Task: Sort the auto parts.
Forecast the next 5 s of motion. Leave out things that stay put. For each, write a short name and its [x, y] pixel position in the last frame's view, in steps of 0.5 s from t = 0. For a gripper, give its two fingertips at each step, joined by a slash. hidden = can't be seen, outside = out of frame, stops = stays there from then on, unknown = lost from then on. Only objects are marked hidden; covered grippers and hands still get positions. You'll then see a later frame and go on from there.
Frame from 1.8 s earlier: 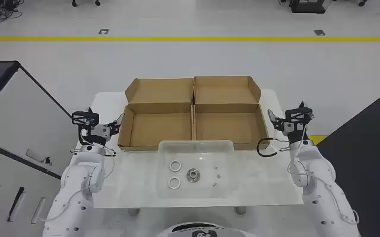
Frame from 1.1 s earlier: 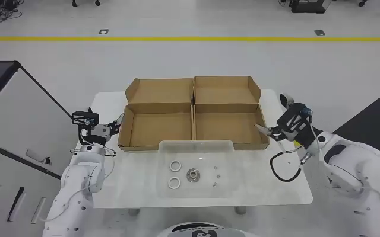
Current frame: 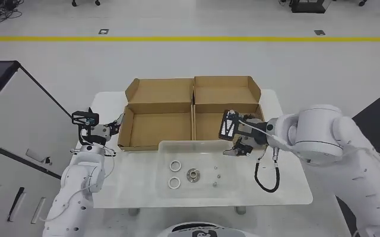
robot's right gripper: [224, 157]/[233, 115] [223, 170]/[225, 129] [222, 180]/[218, 140] [221, 192]/[214, 153] [218, 190]/[213, 152] [217, 189]/[212, 151] [221, 188]/[218, 150] [217, 188]/[214, 151] [216, 184]/[215, 161] [218, 189]/[216, 167] [217, 191]/[215, 169]

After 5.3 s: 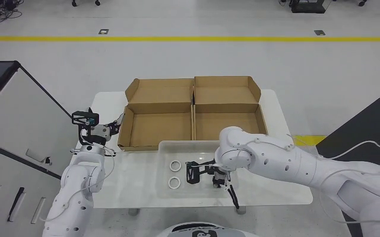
small silver bolt: [215, 185] [215, 185] [215, 185] [215, 185] [214, 182] [215, 171] [209, 171] [195, 173] [191, 166] [201, 129] [218, 121]
robot's right gripper: [217, 191]/[215, 170] [217, 192]/[215, 170] [216, 191]/[215, 173] [216, 188]/[216, 176] [215, 180]/[215, 180] [217, 168]/[217, 167] [211, 166]/[211, 166] [194, 170]/[194, 170] [194, 162]/[194, 162] [202, 125]/[202, 125] [228, 109]/[227, 108]

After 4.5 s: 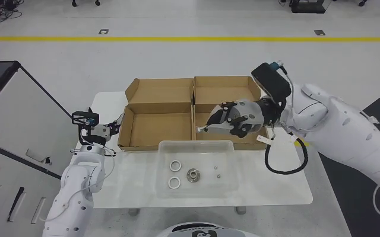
small silver bolt: [201, 129] [218, 121] [235, 114] [258, 107] [306, 106] [323, 107] [319, 110] [297, 113] [264, 117] [241, 118] [255, 110]
robot's right gripper: [202, 125]/[202, 125] [228, 109]/[227, 108] [239, 103]/[238, 103] [255, 103]/[254, 103] [334, 98]/[332, 97] [261, 111]/[259, 110] [278, 115]/[277, 114] [290, 102]/[289, 101] [226, 110]/[225, 110] [246, 113]/[245, 113] [274, 97]/[273, 97]

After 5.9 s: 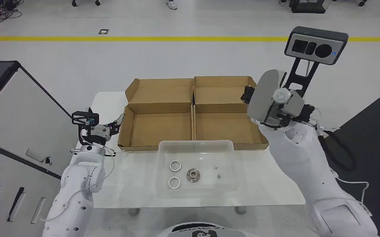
small silver bolt: [281, 96] [265, 79] [248, 76] [234, 75] [237, 88] [239, 101] [241, 113] [243, 121] [245, 126] stops
robot's right gripper: [270, 97]/[269, 96] [262, 81]/[261, 81] [257, 78]/[256, 78] [234, 71]/[234, 71] [229, 84]/[230, 84] [240, 100]/[240, 100] [243, 112]/[243, 112] [245, 120]/[245, 120] [247, 125]/[248, 125] [246, 127]/[247, 127] [241, 131]/[249, 123]

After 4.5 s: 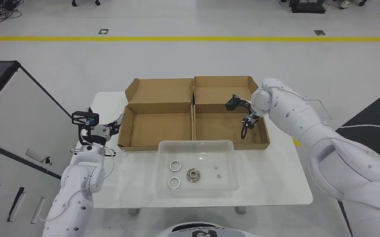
robot's right gripper: [246, 127]/[247, 127] [241, 131]/[249, 123] [232, 122]/[248, 102] [226, 132]/[237, 103] [226, 157]/[228, 121] [226, 159]/[227, 122] [230, 180]/[222, 141] [223, 187]/[217, 149] [220, 185]/[217, 158] [221, 182]/[219, 164] [221, 183]/[220, 166]

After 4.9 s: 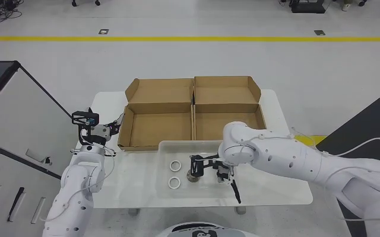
small silver bolt: hidden hidden hidden hidden [218, 176] [218, 177] [218, 177] [217, 176] [213, 172] [209, 166] [197, 163]
robot's right gripper: [221, 183]/[220, 166] [220, 185]/[220, 169] [220, 183]/[220, 170] [219, 182]/[218, 170] [218, 182]/[218, 171] [218, 179]/[218, 171] [219, 178]/[219, 171] [219, 175]/[219, 175] [212, 174]/[212, 173] [211, 162]/[211, 162] [196, 161]/[196, 161]

